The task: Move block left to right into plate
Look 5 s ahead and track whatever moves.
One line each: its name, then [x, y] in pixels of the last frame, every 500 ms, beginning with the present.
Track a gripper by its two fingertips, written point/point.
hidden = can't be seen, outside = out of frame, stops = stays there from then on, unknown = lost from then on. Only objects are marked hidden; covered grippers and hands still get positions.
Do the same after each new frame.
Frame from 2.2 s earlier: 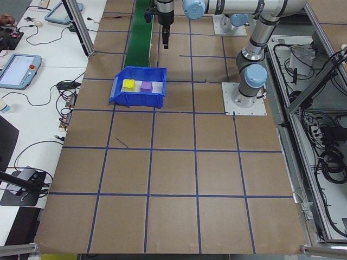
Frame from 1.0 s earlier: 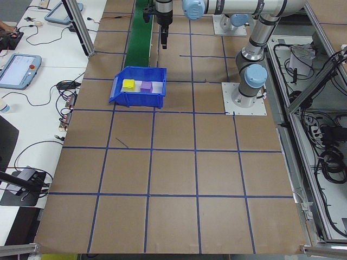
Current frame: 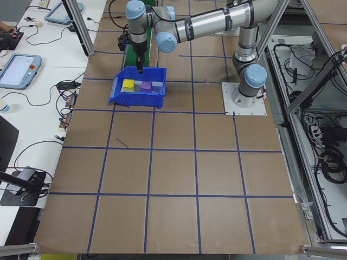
purple block: [146, 87] [146, 87] [146, 87] [146, 87] [146, 87] [143, 77] [140, 59] [139, 57] [139, 57] [139, 54] [139, 51]
black gripper: [140, 74]/[140, 70] [142, 81]/[142, 75] [143, 88]/[143, 81] [143, 89]/[144, 82] [144, 90]/[144, 84] [143, 80]/[143, 74] [140, 62]/[141, 56] [139, 60]/[140, 54] [138, 60]/[139, 54] [135, 57]/[136, 50] [129, 66]/[130, 59]

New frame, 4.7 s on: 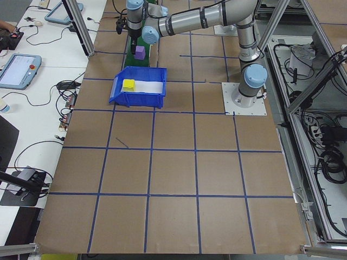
purple block: [139, 53] [139, 49] [140, 46] [140, 43] [141, 40] [141, 37] [142, 34] hidden hidden hidden hidden
yellow block: [128, 86] [128, 86] [128, 86] [128, 86] [129, 82] [130, 70] [132, 58] [134, 53] [137, 51] stops
black gripper: [133, 55]/[134, 48] [126, 75]/[127, 68] [126, 82]/[127, 75] [128, 88]/[129, 81] [130, 86]/[131, 79] [131, 74]/[132, 68] [132, 63]/[133, 56] [135, 57]/[135, 50] [137, 54]/[138, 48] stops

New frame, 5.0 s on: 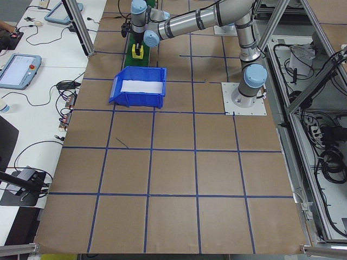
yellow block: [138, 52] [139, 52] [140, 51] [140, 48] [141, 45] [141, 41] [142, 38] [142, 35] [142, 32] [143, 29] [143, 27]
black gripper: [138, 55]/[138, 49] [139, 52]/[140, 45] [141, 48]/[142, 41] [149, 46]/[149, 40] [158, 44]/[158, 38] [165, 43]/[165, 37] stops

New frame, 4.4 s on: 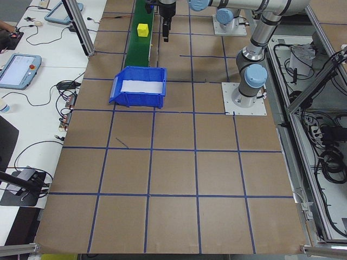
yellow block: [143, 30] [143, 27] [143, 24] [144, 22] [144, 19] [144, 17] [145, 14] [145, 12] [146, 9] hidden hidden

